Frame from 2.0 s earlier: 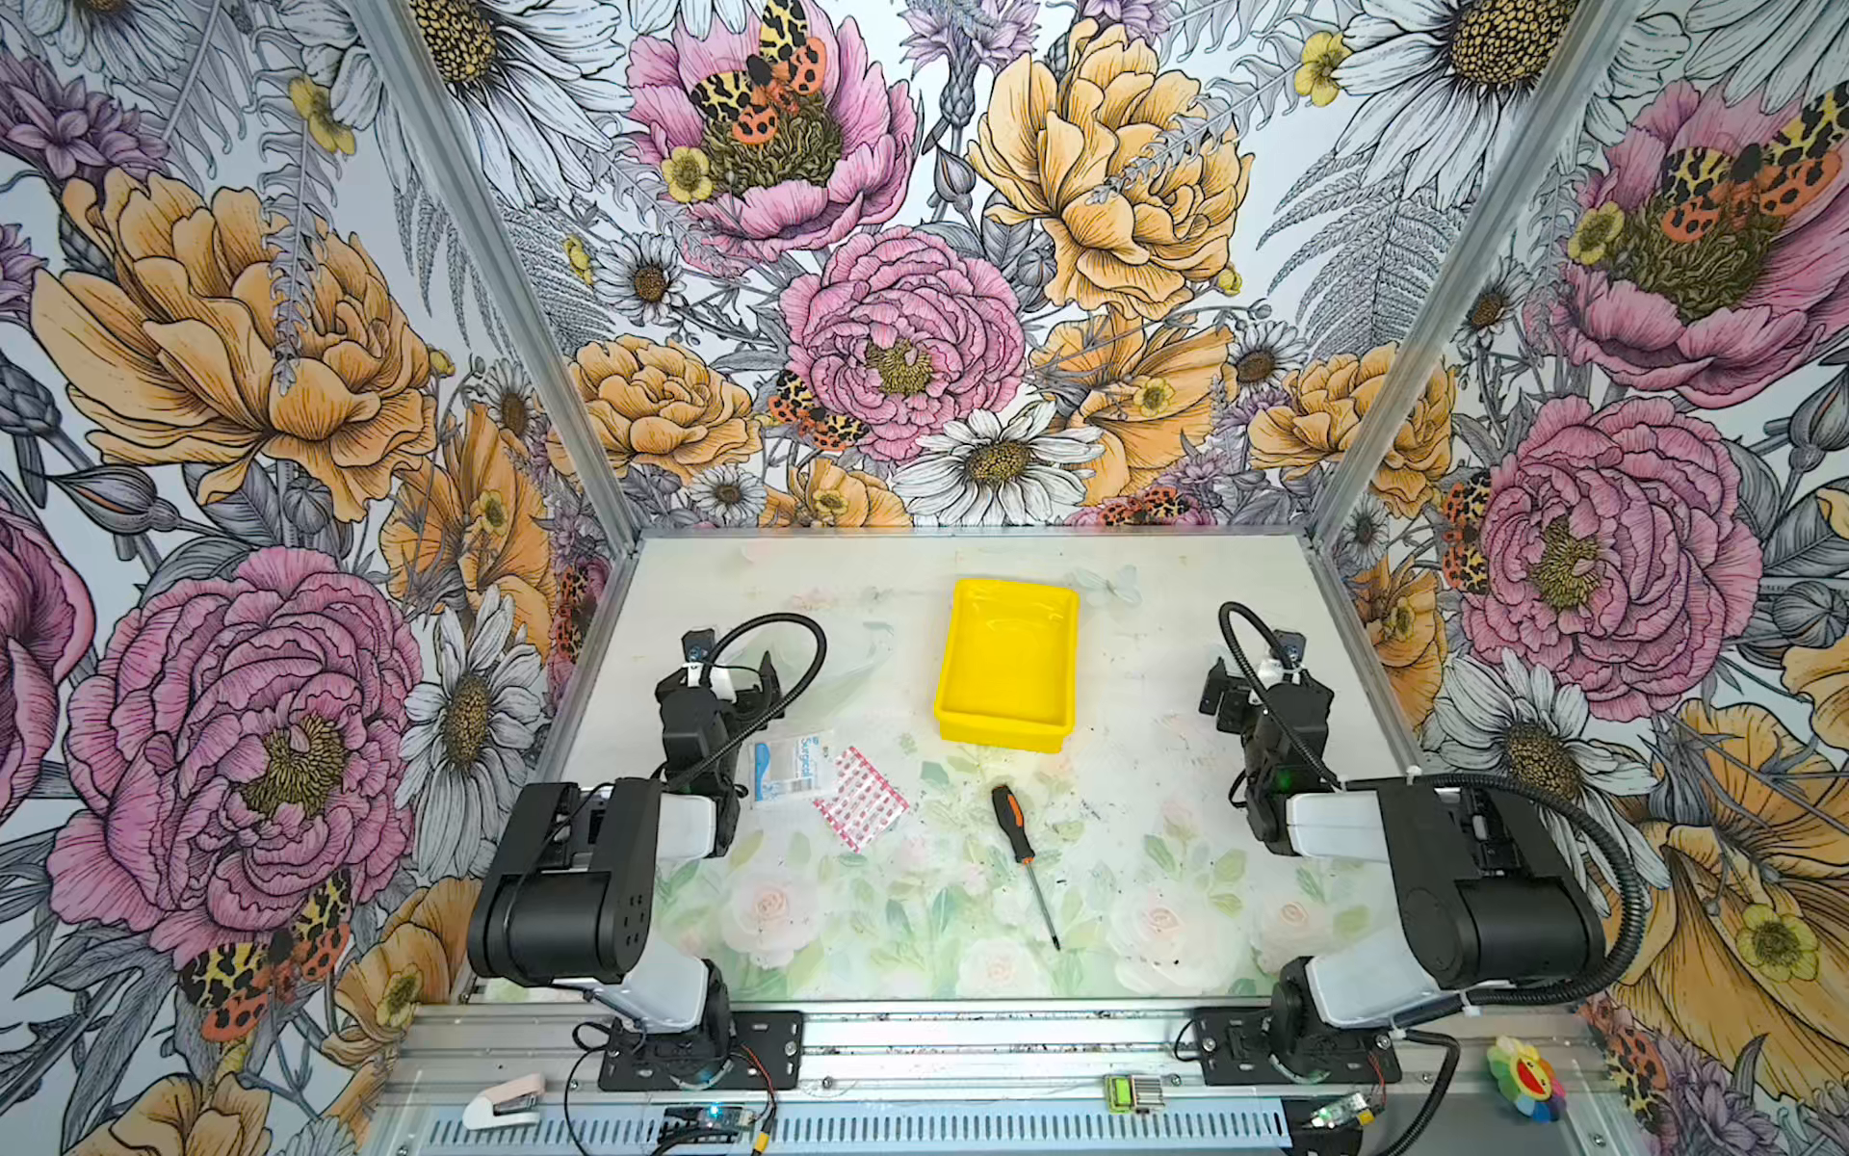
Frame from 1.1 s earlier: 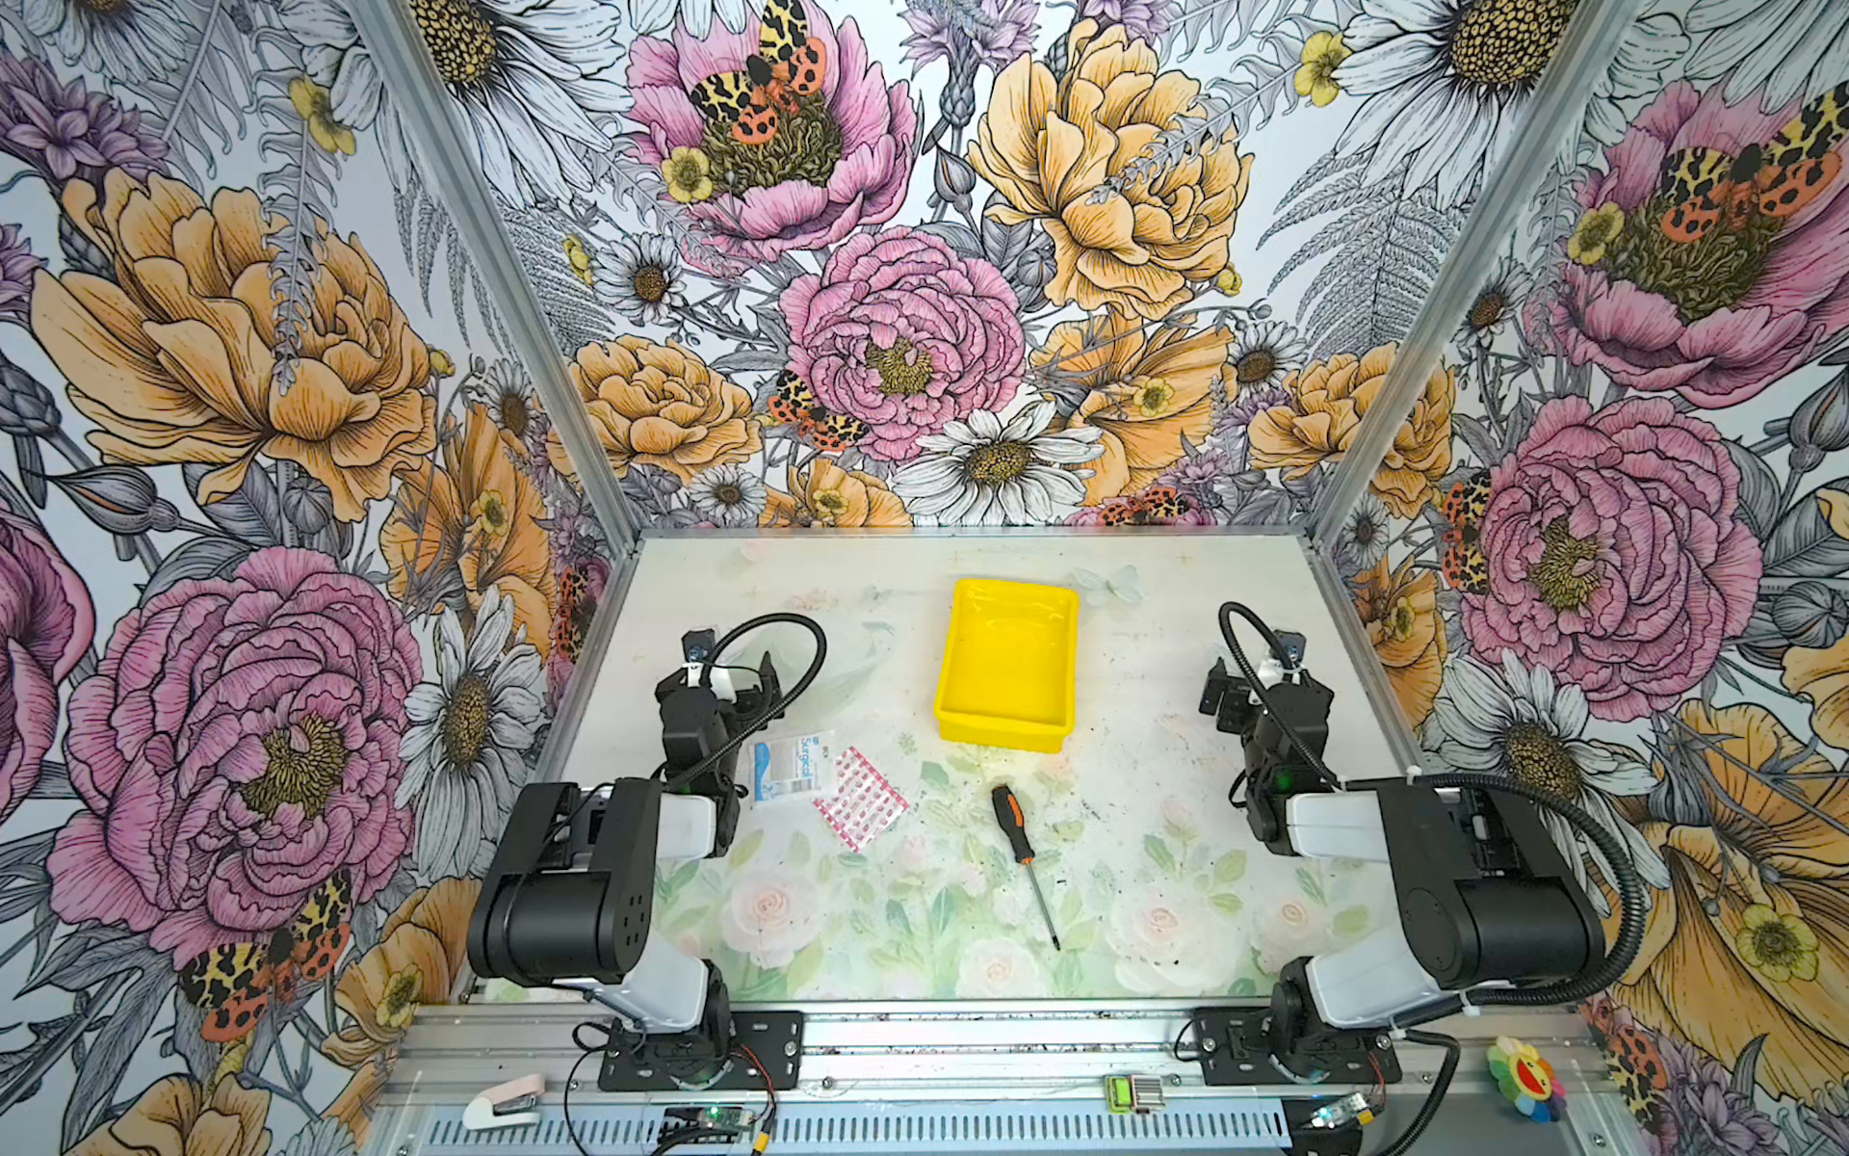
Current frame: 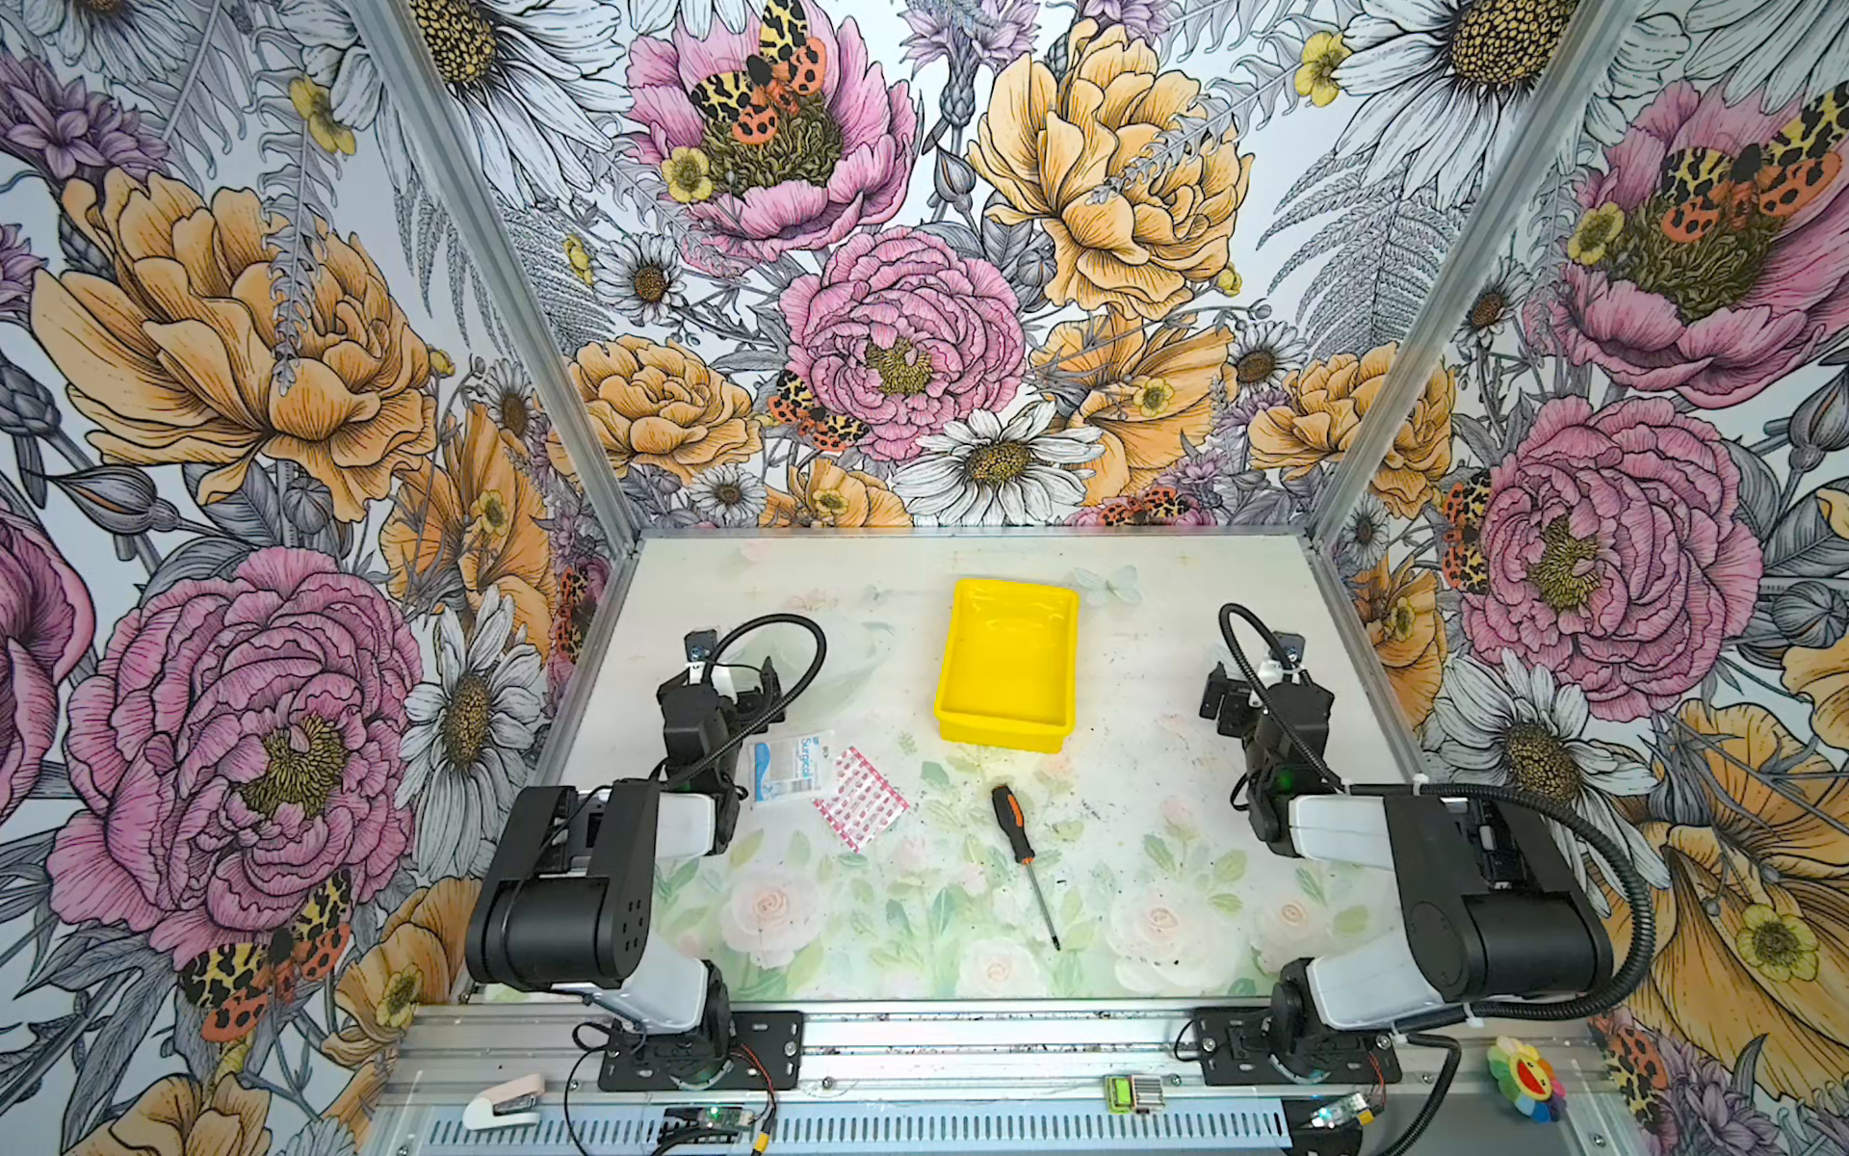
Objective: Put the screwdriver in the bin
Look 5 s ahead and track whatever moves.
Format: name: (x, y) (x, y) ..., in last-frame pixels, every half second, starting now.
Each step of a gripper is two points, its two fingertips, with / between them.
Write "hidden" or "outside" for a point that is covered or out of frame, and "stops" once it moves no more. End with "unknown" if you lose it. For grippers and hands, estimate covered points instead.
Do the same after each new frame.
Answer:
black and orange screwdriver: (1026, 861) (1026, 861) (1026, 861) (1026, 861) (1026, 861) (1026, 861) (1026, 861) (1023, 861) (1023, 861) (1003, 809) (1000, 685)
left gripper: (699, 688)/(777, 688) (733, 683)/(799, 694) (768, 677)/(822, 701) (887, 737)/(896, 783) (933, 812)/(920, 863) (937, 831)/(915, 885) (936, 832)/(913, 887) (936, 832)/(913, 887) (936, 832)/(913, 887) (933, 829)/(910, 884) (922, 806)/(910, 861)
right gripper: (1208, 696)/(1283, 694) (1179, 708)/(1225, 688) (1150, 720)/(1167, 683) (1083, 792)/(1066, 749) (1047, 845)/(1028, 797) (1029, 858)/(1006, 809) (1012, 858)/(998, 809) (1008, 858)/(1002, 817) (1005, 847)/(1011, 821) (991, 801)/(997, 772) (991, 673)/(1003, 647)

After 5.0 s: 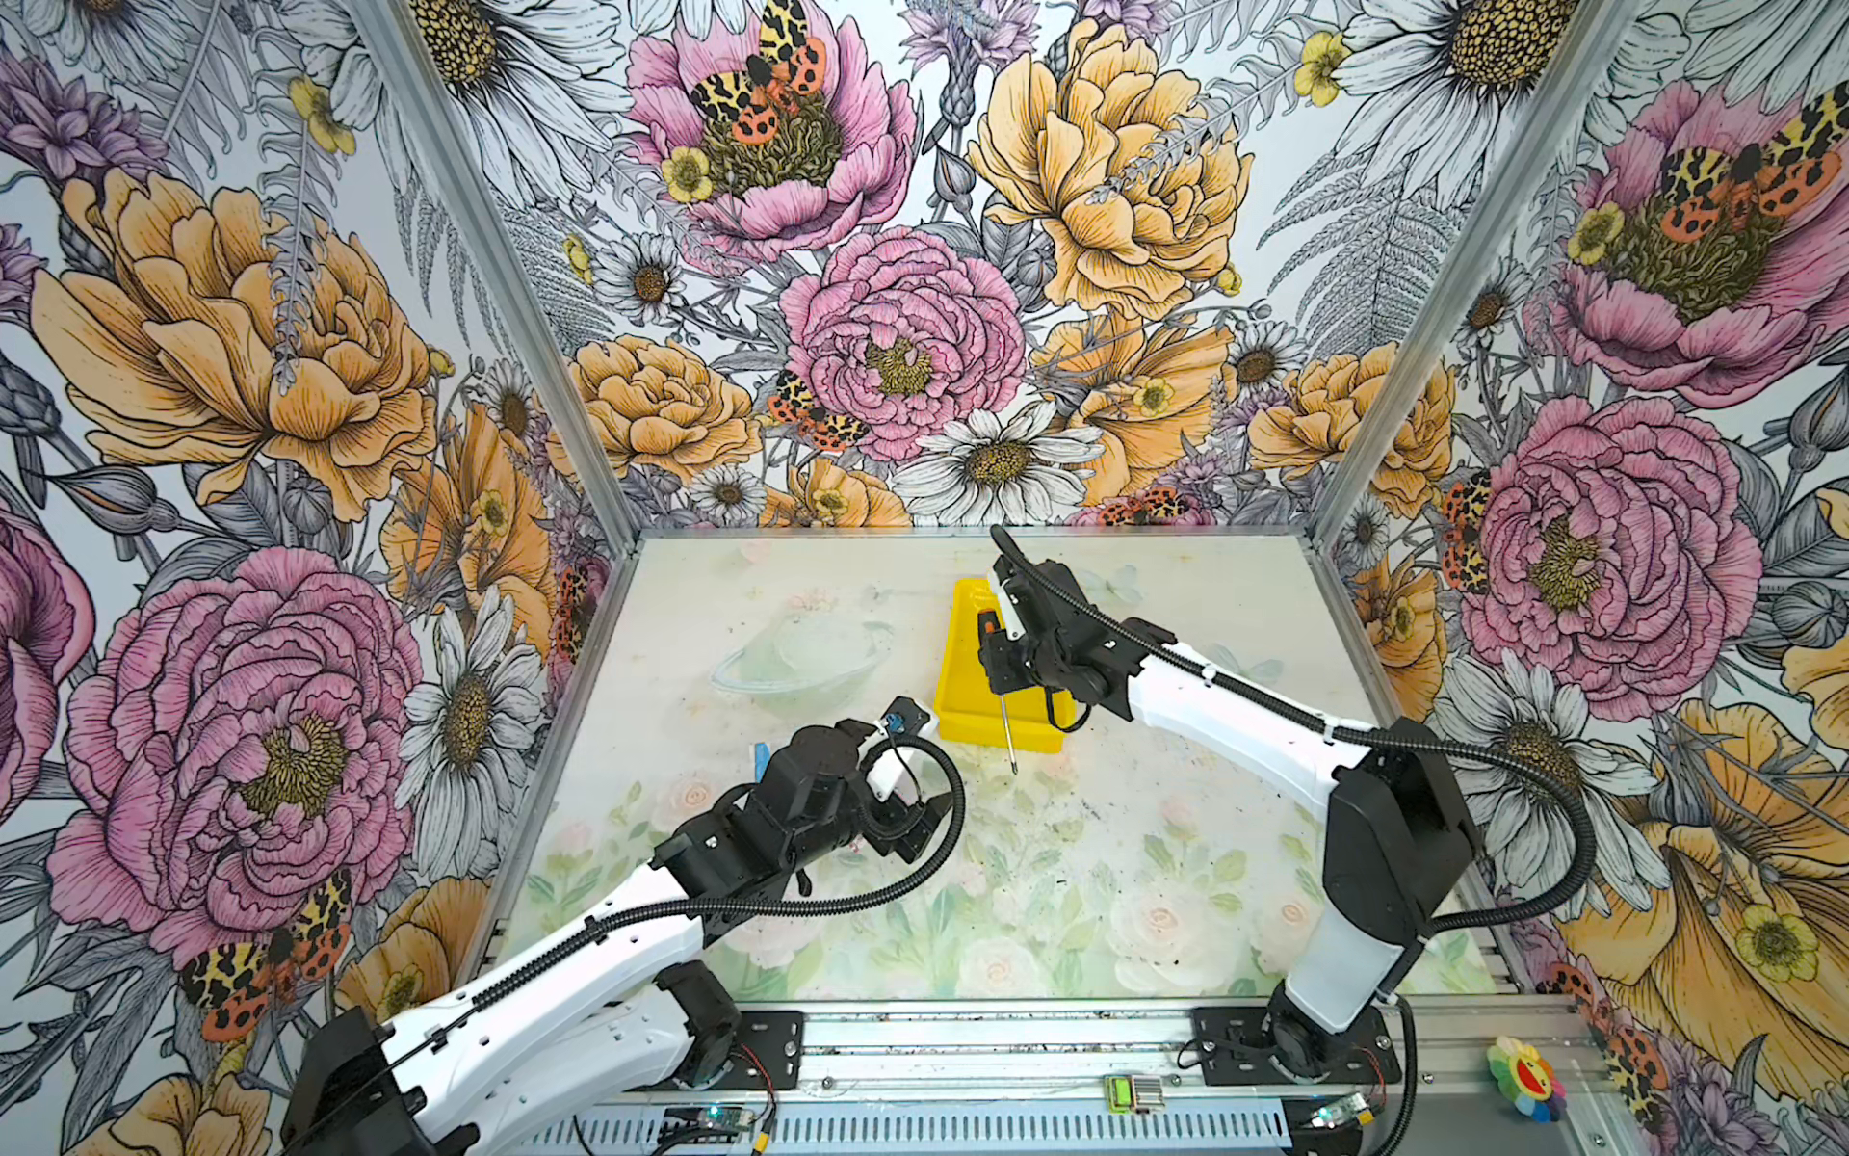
black and orange screwdriver: (1000, 685) (1003, 651) (1005, 645) (1000, 639) (987, 646) stops
left gripper: (922, 806)/(910, 861) (927, 789)/(918, 843) (933, 767)/(924, 819) (931, 761)/(922, 813) (923, 768)/(914, 822) (917, 769)/(910, 824) (916, 769)/(910, 824) (912, 769)/(908, 824) (900, 768)/(901, 822) (862, 764)/(886, 815) (796, 763)/(846, 801)
right gripper: (991, 673)/(1003, 647) (995, 638)/(1010, 615) (999, 628)/(1014, 607) (995, 622)/(1009, 604) (976, 636)/(991, 617) (976, 651)/(988, 626) (976, 655)/(988, 623) (978, 647)/(986, 608) (997, 650)/(996, 603) (1055, 707)/(1053, 656) (1130, 757)/(1134, 707)

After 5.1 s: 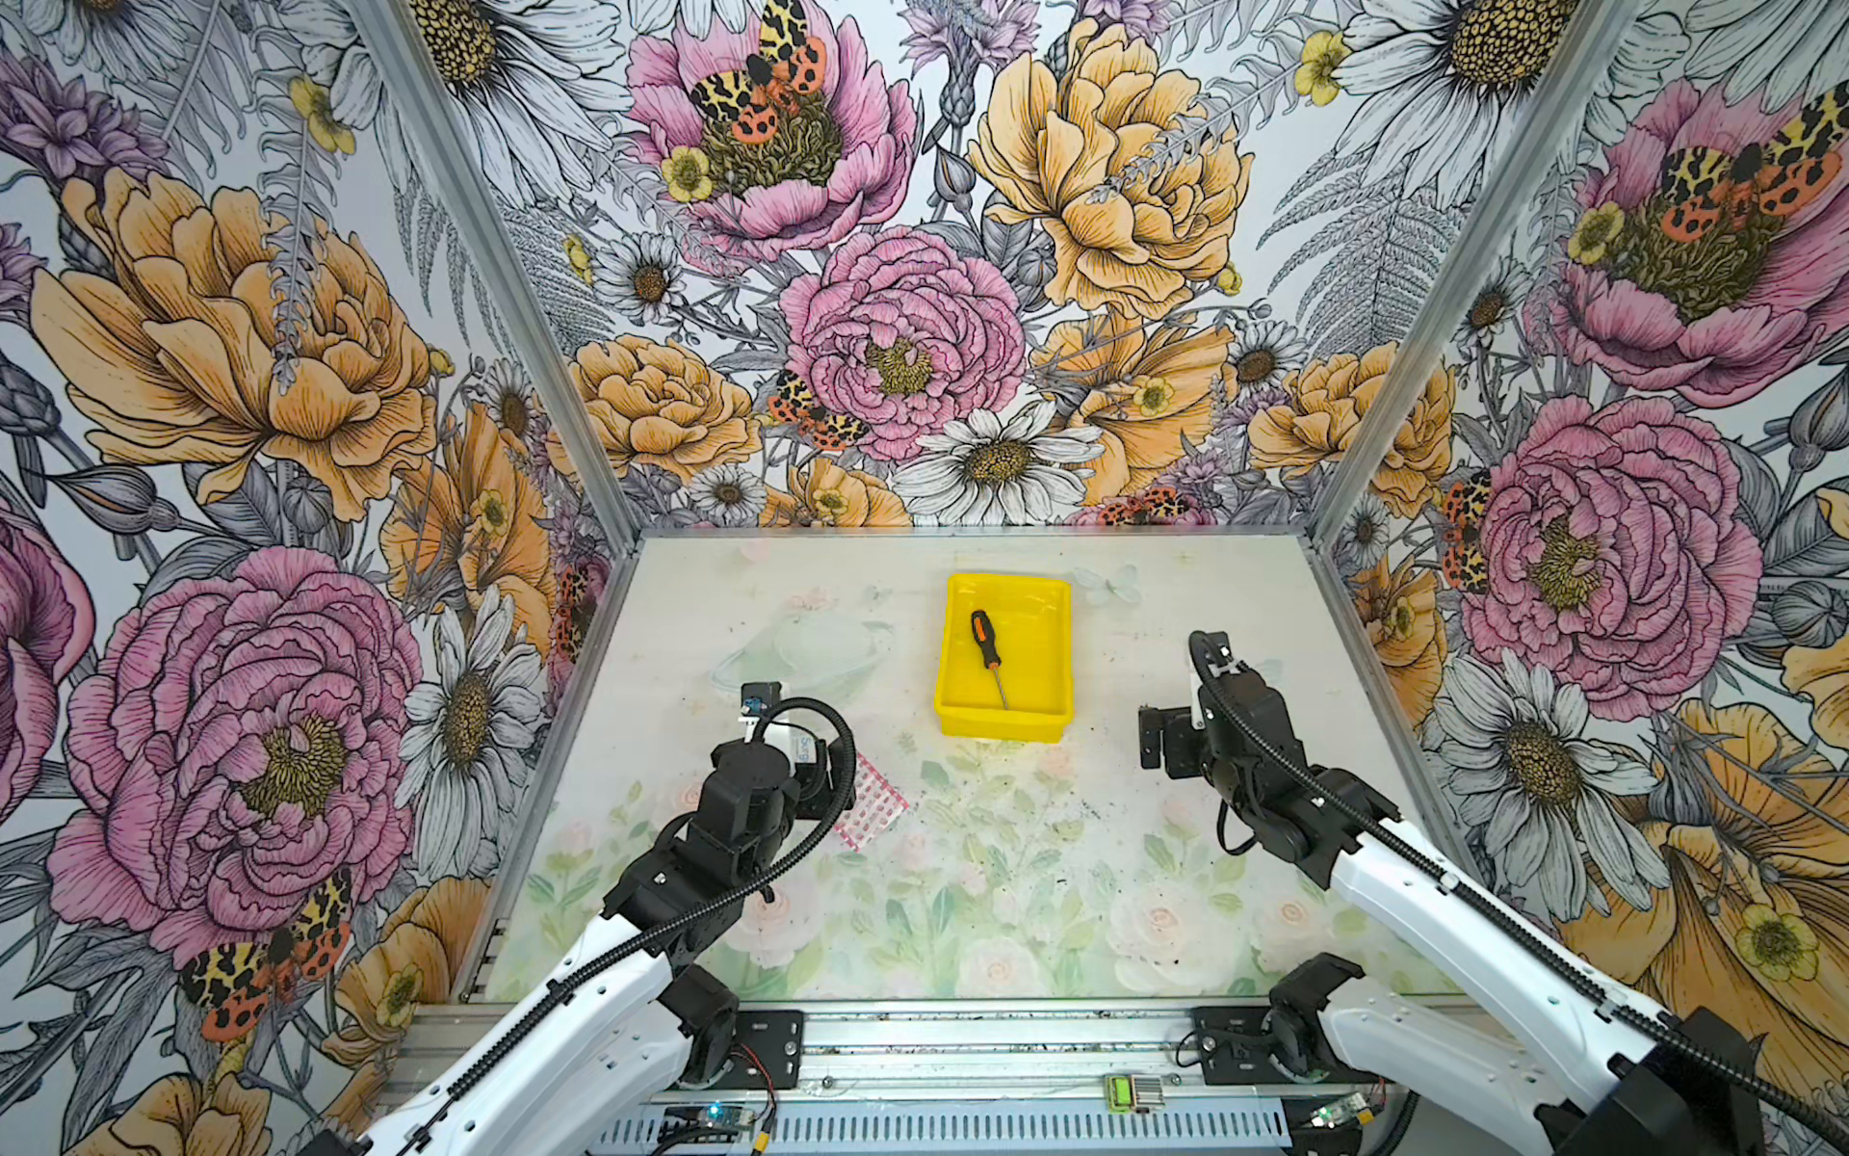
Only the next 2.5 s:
left gripper: (780, 763)/(835, 798) (682, 743)/(760, 751) (682, 734)/(763, 740) (684, 720)/(764, 723) (686, 705)/(765, 706) (688, 696)/(766, 696)
right gripper: (1147, 766)/(1153, 717) (1196, 786)/(1260, 769) (1213, 769)/(1289, 763) (1209, 744)/(1284, 740) (1204, 720)/(1280, 716) (1202, 705)/(1277, 702)

